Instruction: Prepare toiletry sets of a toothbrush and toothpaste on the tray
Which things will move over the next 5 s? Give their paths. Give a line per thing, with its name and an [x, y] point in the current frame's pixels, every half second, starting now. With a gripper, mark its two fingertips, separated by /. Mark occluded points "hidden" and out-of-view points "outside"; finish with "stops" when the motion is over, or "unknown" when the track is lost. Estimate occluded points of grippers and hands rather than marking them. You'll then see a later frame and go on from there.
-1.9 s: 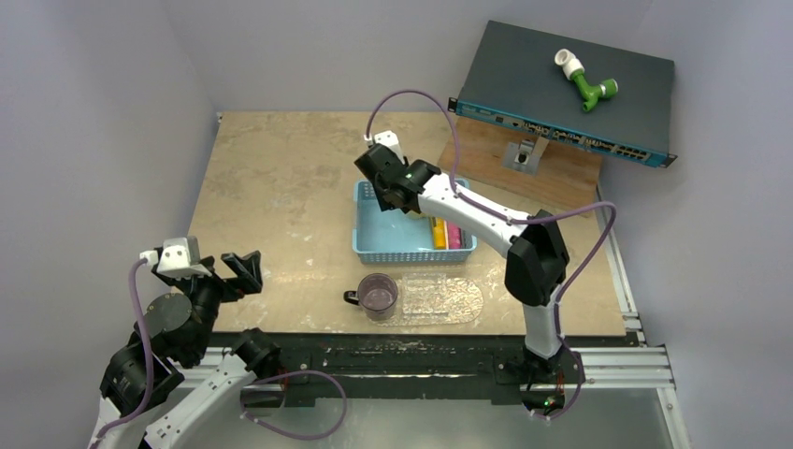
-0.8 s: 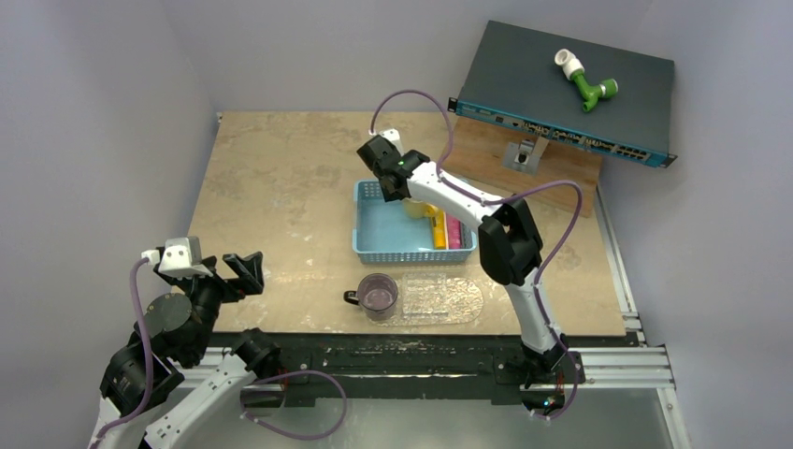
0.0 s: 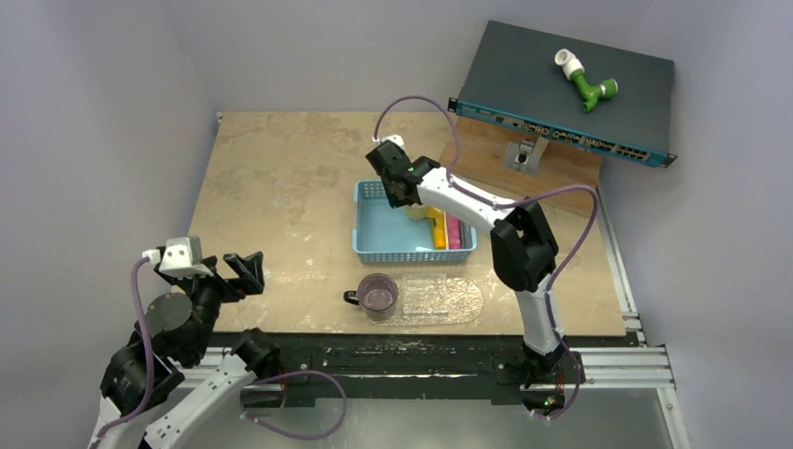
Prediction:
yellow mug: [420, 207] [425, 203] hidden hidden [476, 277] [474, 288] stops
robot's right gripper: [404, 198]/[404, 198] [412, 195]/[412, 195] [443, 209]/[443, 209] [467, 243]/[468, 243] [463, 270]/[463, 270] [460, 282]/[460, 282] [456, 284]/[456, 284] [455, 288]/[456, 288] [452, 287]/[460, 284] [447, 259]/[459, 255] [431, 230]/[447, 225]

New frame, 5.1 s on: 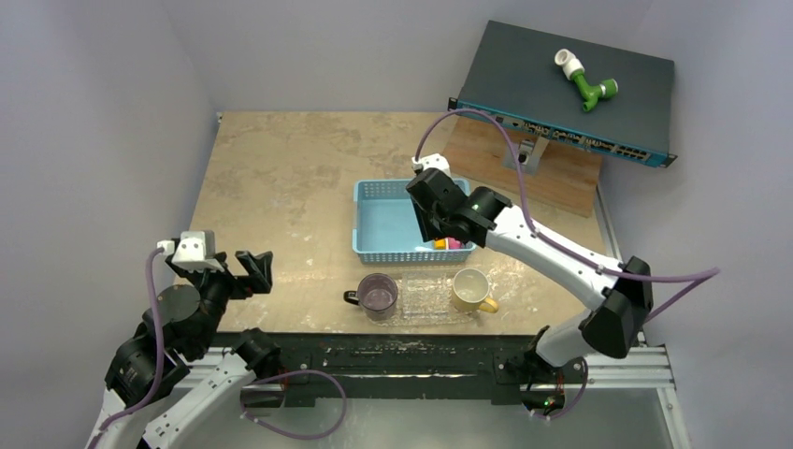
yellow toothpaste tube: [437, 226] [437, 226] [437, 226] [437, 226] [436, 226] [425, 214] [409, 201] [391, 230] [373, 259] [360, 278] [356, 279]
robot's left gripper: [225, 252]/[269, 251] [238, 249]/[282, 253] [240, 249]/[283, 254] [240, 249]/[283, 254] [240, 249]/[283, 254] [240, 249]/[283, 254] [257, 247]/[298, 257] [293, 245]/[326, 265] [319, 265]/[344, 285] [331, 269]/[350, 280] [338, 281]/[351, 287]
robot's right gripper: [429, 228]/[444, 223] [426, 224]/[443, 220] [427, 226]/[443, 224] [428, 229]/[443, 226] [429, 230]/[436, 229] [426, 222]/[430, 221] [404, 203]/[408, 201] [386, 237]/[390, 233] [375, 271]/[379, 265] [367, 291]/[370, 285] [363, 291]/[366, 285]

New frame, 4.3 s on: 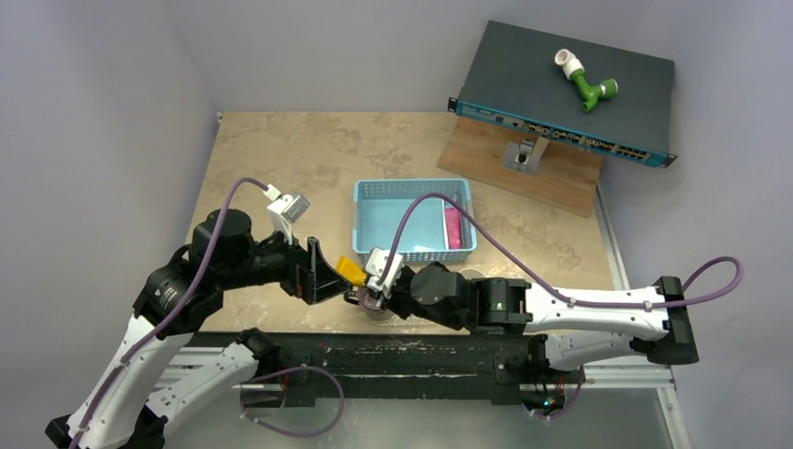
yellow toothpaste tube: [362, 278] [358, 279] [354, 280] [350, 281] [350, 284] [355, 290] [364, 291] [387, 283] [407, 279] [417, 280] hidden
robot's left gripper: [329, 270]/[352, 284] [336, 278]/[350, 285] [343, 282]/[351, 286] [345, 282]/[350, 284] [347, 284]/[348, 284] [344, 286]/[345, 286] [350, 284]/[351, 285] [385, 283]/[386, 284] [404, 279]/[405, 280] [417, 278]/[418, 280] [419, 274]/[421, 276]
robot's right gripper: [369, 288]/[372, 281] [363, 291]/[367, 285] [361, 292]/[364, 286] [360, 293]/[363, 287] [357, 299]/[365, 283] [367, 300]/[384, 273] [406, 248]/[429, 235] [444, 225]/[472, 220] [456, 232]/[485, 230] [457, 239]/[486, 237] [456, 242]/[485, 240]

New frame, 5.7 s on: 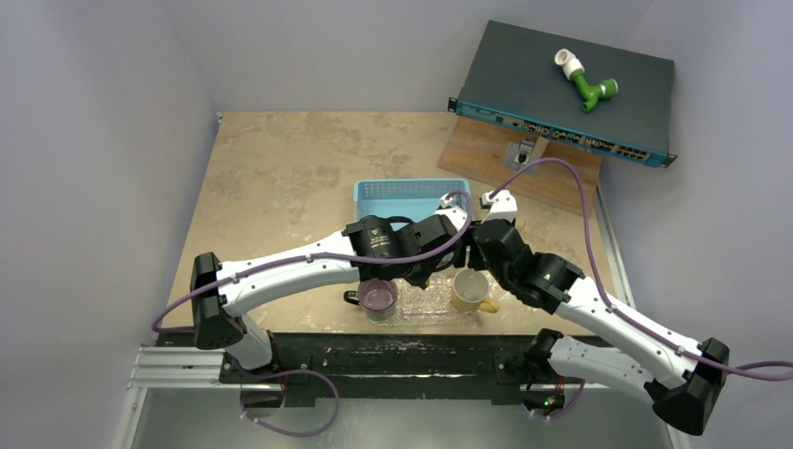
robot's right gripper: [454, 245]/[483, 243] [453, 246]/[482, 243] [452, 247]/[482, 244] [453, 250]/[482, 247] [454, 253]/[483, 250] [454, 257]/[483, 254] [454, 260]/[484, 256] stops

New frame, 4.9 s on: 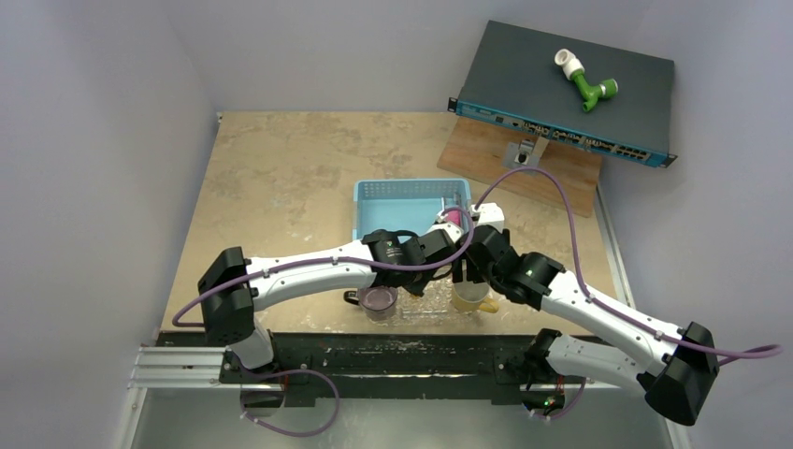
robot's left gripper: [411, 278]/[417, 282] [405, 272]/[417, 282] [391, 259]/[407, 271] [348, 252]/[369, 267] [312, 256]/[343, 278] [300, 260]/[334, 286] stops
robot's right gripper: [454, 265]/[485, 260] [452, 261]/[484, 257] [440, 230]/[474, 226] [437, 216]/[455, 212] [439, 212]/[452, 210] [447, 222]/[459, 219] [448, 226]/[459, 223] [449, 227]/[457, 225] [447, 227]/[457, 225] [445, 229]/[451, 228] [446, 227]/[446, 227]

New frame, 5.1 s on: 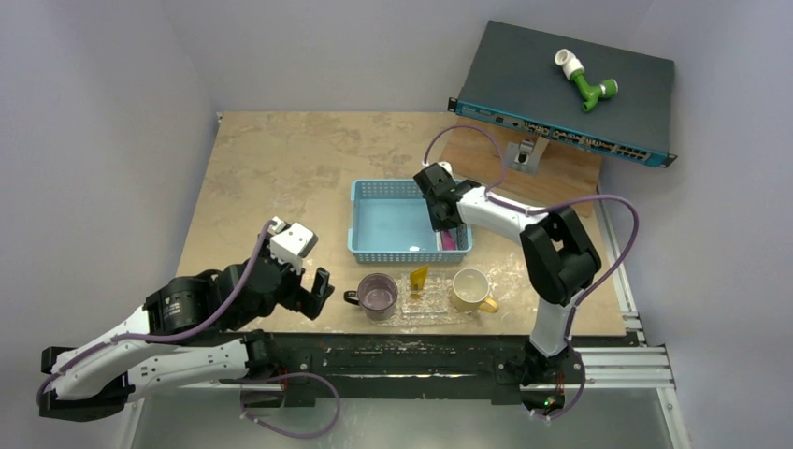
pink toothpaste tube: [447, 229] [439, 209] [423, 218] [409, 230] [396, 243] [386, 253] [380, 256] [374, 259] [368, 262] [364, 264] [362, 265]
robot's left gripper: [297, 262]/[332, 287] [293, 260]/[330, 284] [322, 262]/[354, 286] [355, 265]/[380, 287] [378, 270]/[393, 292] [391, 276]/[397, 288] [391, 278]/[394, 285] [379, 281]/[385, 288] [355, 284]/[362, 292] [345, 291]/[350, 302] [340, 289]/[345, 300]
robot's right gripper: [445, 225]/[445, 225] [438, 200]/[438, 200] [418, 199]/[418, 199] [407, 219]/[407, 219] [394, 235]/[394, 235] [384, 247]/[384, 247] [383, 249]/[383, 248] [394, 258]/[399, 245] [397, 251]/[414, 238] [383, 251]/[404, 240] [371, 261]/[387, 253]

